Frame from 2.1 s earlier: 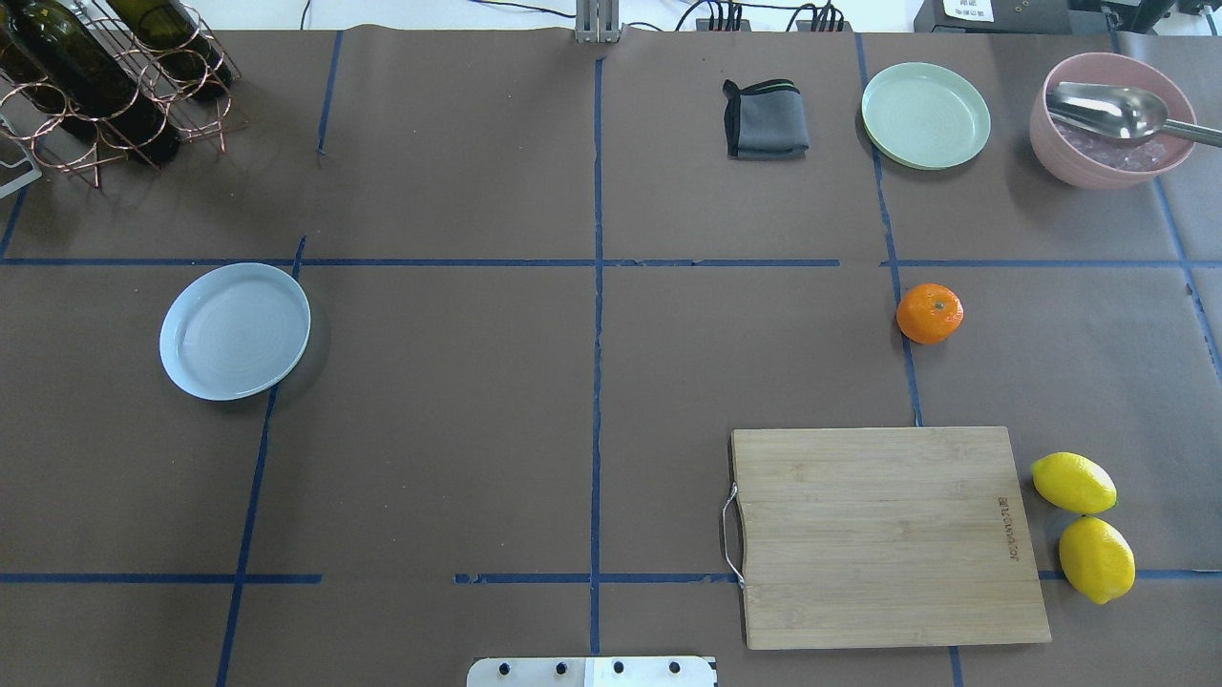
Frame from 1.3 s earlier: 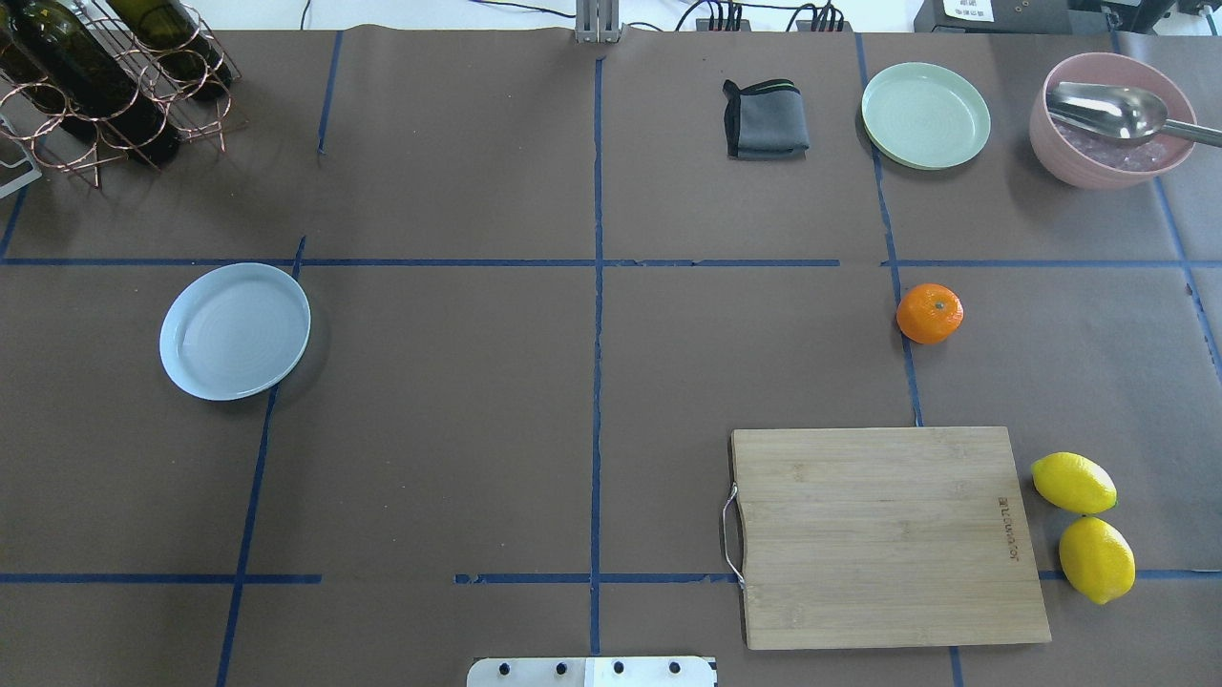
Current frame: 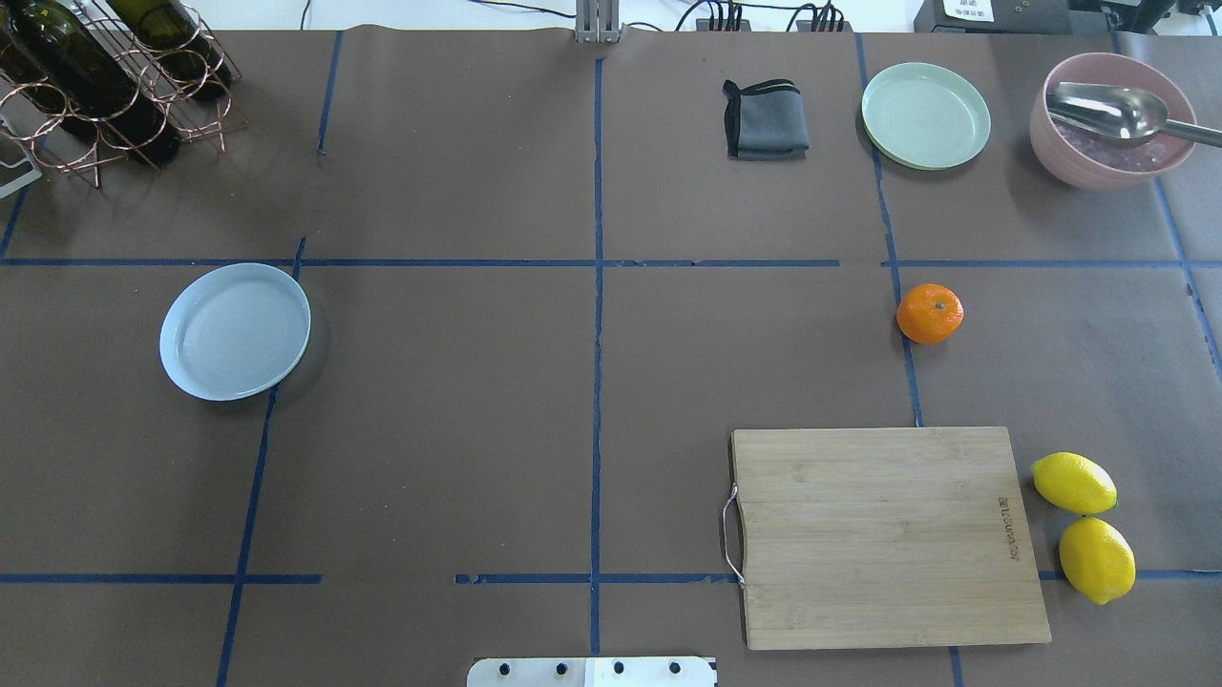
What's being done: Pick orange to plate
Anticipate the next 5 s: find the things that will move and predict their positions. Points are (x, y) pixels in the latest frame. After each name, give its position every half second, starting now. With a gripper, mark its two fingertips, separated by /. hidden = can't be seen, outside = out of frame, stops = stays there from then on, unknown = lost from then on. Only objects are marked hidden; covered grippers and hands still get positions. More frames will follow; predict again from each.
light blue plate: (235, 330) (235, 330) (235, 330) (235, 330) (253, 324) (285, 313) (337, 306) (439, 310) (541, 314) (601, 322) (603, 326)
robot's left gripper: outside outside/(49, 251) (82, 290)/(149, 289) (134, 327)/(193, 321) (156, 342)/(197, 337) (187, 338)/(189, 337) (265, 297)/(267, 296) (437, 295)/(438, 294) (529, 333)/(531, 332) (504, 342)/(542, 333) (372, 283)/(447, 291)

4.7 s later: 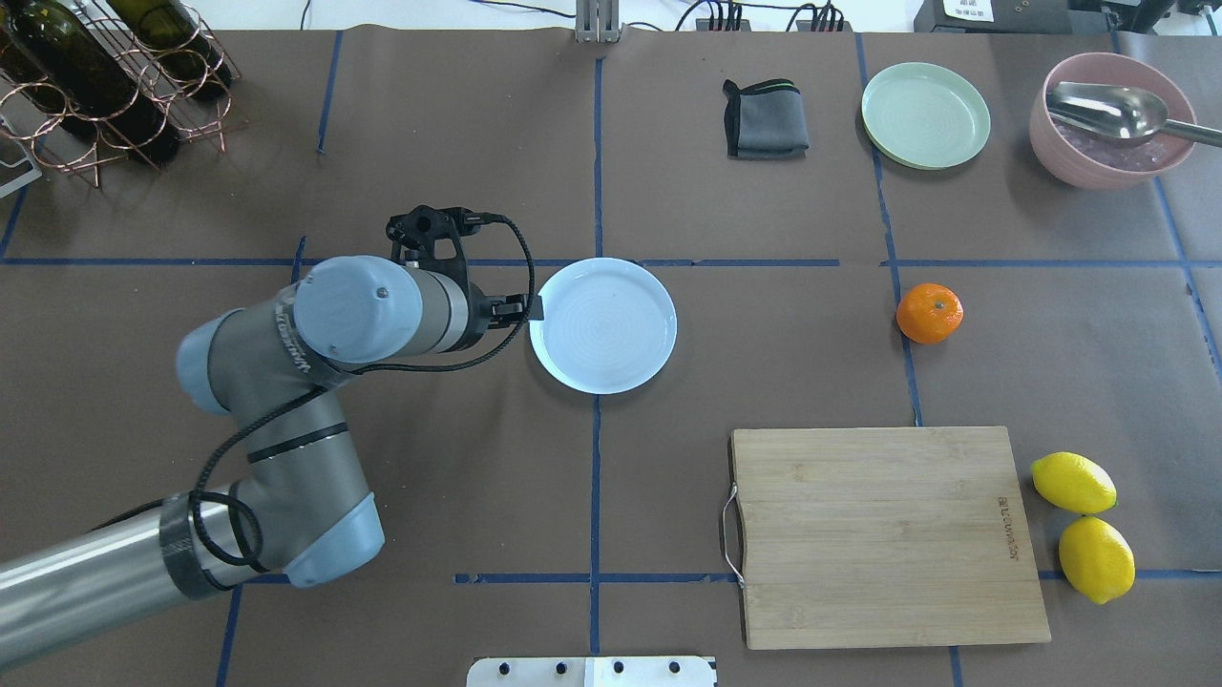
orange: (930, 313) (930, 313) (930, 313) (930, 313) (930, 313) (930, 313) (930, 313) (930, 313) (930, 313) (930, 313) (889, 308)
robot's left gripper: (460, 327)/(524, 321) (289, 242)/(364, 260) (9, 178)/(87, 212) outside outside outside outside outside stops
robot's right gripper: outside outside outside outside outside outside (1056, 237)/(1114, 211) (917, 274)/(978, 251) (904, 302)/(963, 278) (898, 320)/(955, 295) (882, 318)/(926, 298)

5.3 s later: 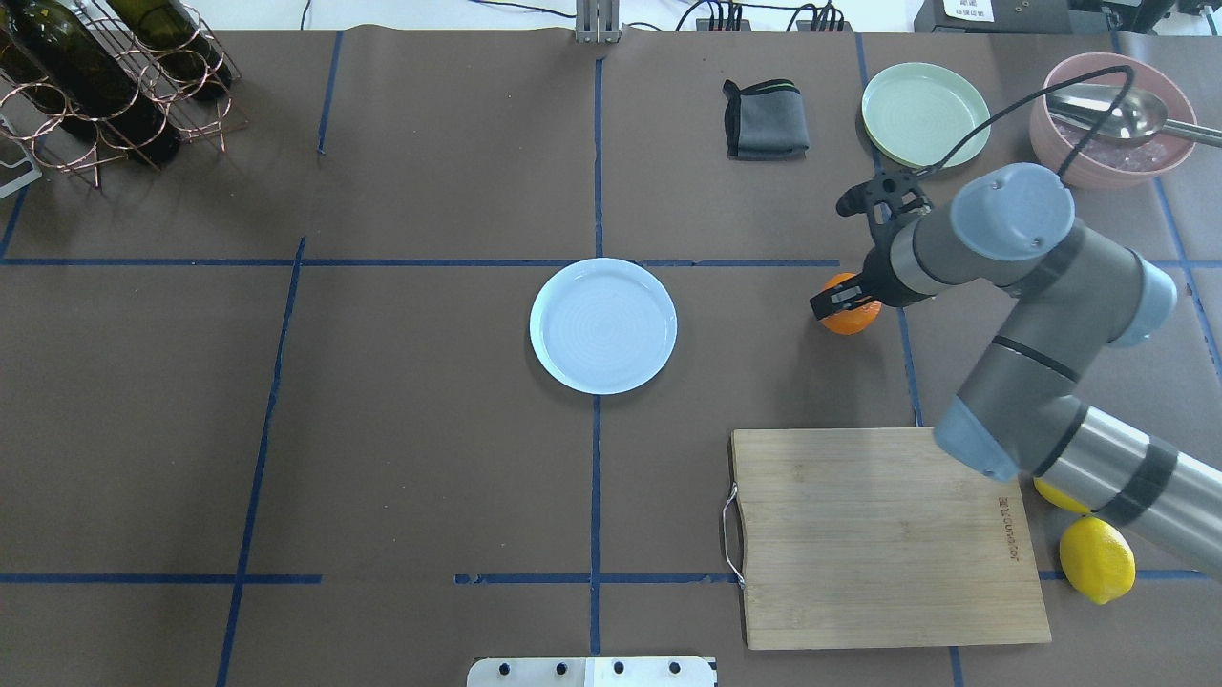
orange: (848, 303) (708, 297) (606, 306) (603, 321) stops
robot's right gripper: (814, 309)/(859, 290) (622, 280)/(675, 269) (572, 316)/(624, 305) (565, 318)/(631, 305) (634, 234)/(706, 216) (898, 154)/(964, 116) (1195, 160)/outside outside outside outside outside

